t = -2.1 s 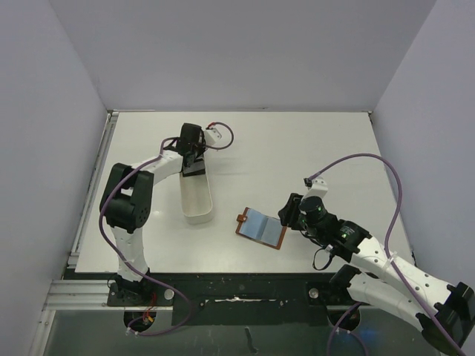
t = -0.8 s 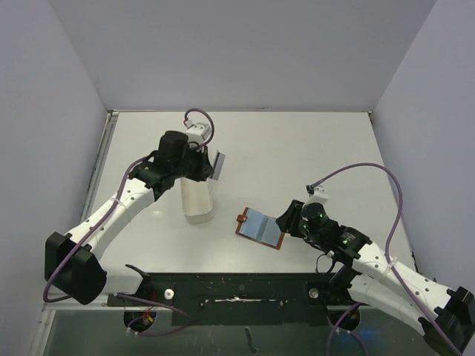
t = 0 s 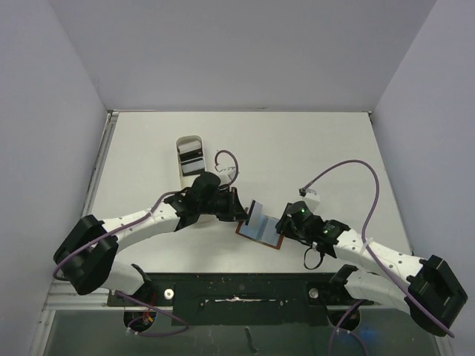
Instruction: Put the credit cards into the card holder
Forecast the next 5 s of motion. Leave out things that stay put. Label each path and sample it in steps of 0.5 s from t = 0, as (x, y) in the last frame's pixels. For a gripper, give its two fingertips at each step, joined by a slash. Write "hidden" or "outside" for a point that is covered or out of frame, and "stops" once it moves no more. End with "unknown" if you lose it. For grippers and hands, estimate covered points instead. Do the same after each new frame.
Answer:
silver card with black stripe: (255, 213) (257, 218) (258, 225) (259, 228) (260, 228) (262, 228) (263, 228) (265, 229) (267, 229) (271, 230) (273, 231)
robot's left gripper: (249, 217)/(249, 217) (252, 222)/(252, 222) (253, 228)/(253, 228) (253, 231)/(253, 231) (253, 230)/(253, 230) (254, 230)/(254, 230) (256, 231)/(256, 231) (255, 227)/(259, 227) (260, 228)/(263, 228) (263, 229)/(266, 229) (267, 232)/(270, 232)

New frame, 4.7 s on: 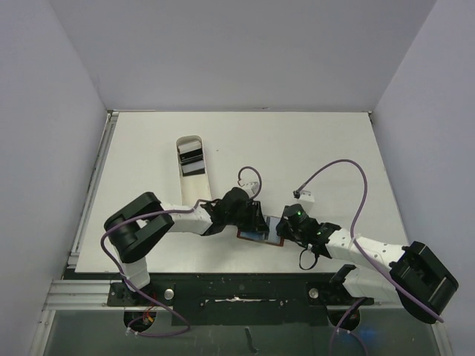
black credit card: (191, 157) (191, 157) (191, 157) hidden hidden hidden hidden hidden hidden (200, 157) (219, 178)
robot's left gripper: (265, 229)/(269, 230) (266, 230)/(271, 231) (248, 196)/(264, 201) (190, 153)/(200, 158) (181, 154)/(185, 158) (188, 154)/(190, 157) (188, 157)/(190, 160) (188, 157)/(188, 157) (185, 154)/(185, 154) (190, 152)/(190, 152) (215, 187)/(215, 187)
robot's right gripper: (277, 227)/(280, 228) (278, 226)/(285, 228) (280, 221)/(290, 223) (276, 214)/(286, 215) (274, 211)/(284, 211) (273, 209)/(283, 209) (276, 207)/(286, 208) (277, 206)/(287, 207) (278, 204)/(288, 205) (274, 200)/(283, 201) (258, 194)/(265, 194)

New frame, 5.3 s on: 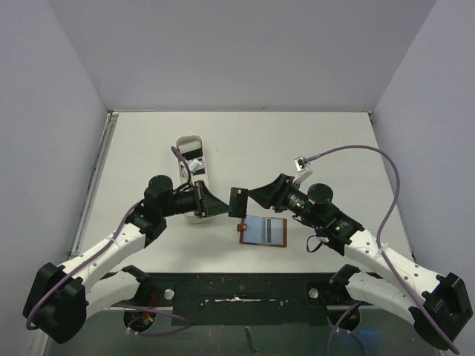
black credit card: (238, 202) (243, 212) (250, 221) (261, 224) (270, 222) (271, 220) (270, 223) (269, 226) (269, 229) stops
robot's left gripper: (232, 208)/(232, 208) (237, 219)/(237, 219) (236, 222)/(237, 222) (235, 231)/(238, 231) (241, 239)/(243, 240) (245, 239)/(246, 239) stops
robot's right gripper: (249, 191)/(255, 192) (249, 197)/(253, 198) (252, 204)/(252, 204) (268, 211)/(268, 211) (279, 206)/(279, 206) (275, 206)/(275, 206) (275, 210)/(275, 210) (272, 211)/(272, 211) (271, 213)/(271, 213) stops

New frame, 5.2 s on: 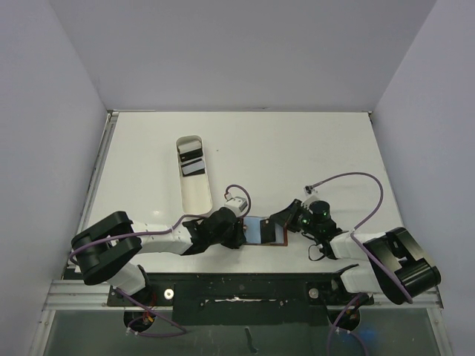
robot's left gripper: (246, 240)/(246, 240) (244, 240)/(245, 240) (244, 240)/(245, 240) (245, 240)/(245, 240) (245, 241)/(245, 241) (245, 241)/(245, 241) (246, 242)/(246, 242) (245, 243)/(246, 243) (249, 231)/(250, 231) (252, 226)/(252, 226) (254, 234)/(254, 234)

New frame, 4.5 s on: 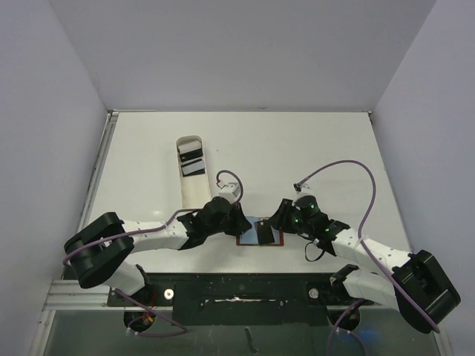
robot's left gripper: (252, 226)/(252, 226) (254, 233)/(254, 233) (255, 232)/(255, 232) (255, 232)/(255, 232) (255, 232)/(255, 232) (250, 232)/(251, 232) (238, 237)/(239, 237) stops
robot's right gripper: (268, 221)/(274, 222) (266, 224)/(272, 225) (264, 225)/(268, 225) (266, 225)/(266, 225) (263, 225)/(263, 225) (264, 226)/(264, 226) (265, 224)/(265, 224) (265, 220)/(265, 220) (263, 222)/(265, 222) (265, 222)/(271, 223) (259, 222)/(264, 223)

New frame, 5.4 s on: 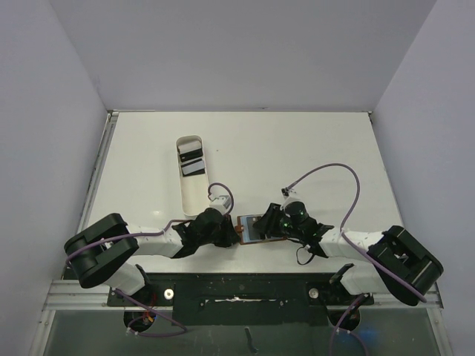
black credit card: (259, 228) (258, 228) (257, 228) (252, 229) (251, 229) (250, 230) (250, 230) (256, 227) (263, 226) (269, 229) (269, 229)
robot's left gripper: (240, 239)/(240, 239) (239, 238)/(239, 238) (239, 238)/(239, 238) (239, 238)/(239, 238) (240, 228)/(243, 228) (240, 230)/(248, 231) (244, 232)/(251, 232) (255, 226)/(261, 226) (264, 224)/(269, 224) (262, 215)/(268, 217) (216, 165)/(226, 169)
robot's right gripper: (254, 225)/(259, 226) (256, 225)/(262, 226) (254, 224)/(260, 225) (250, 225)/(256, 226) (258, 220)/(263, 220) (266, 225)/(270, 225) (266, 226)/(270, 227) (264, 227)/(268, 227) (268, 227)/(272, 228) (281, 223)/(290, 225) (279, 217)/(297, 220)

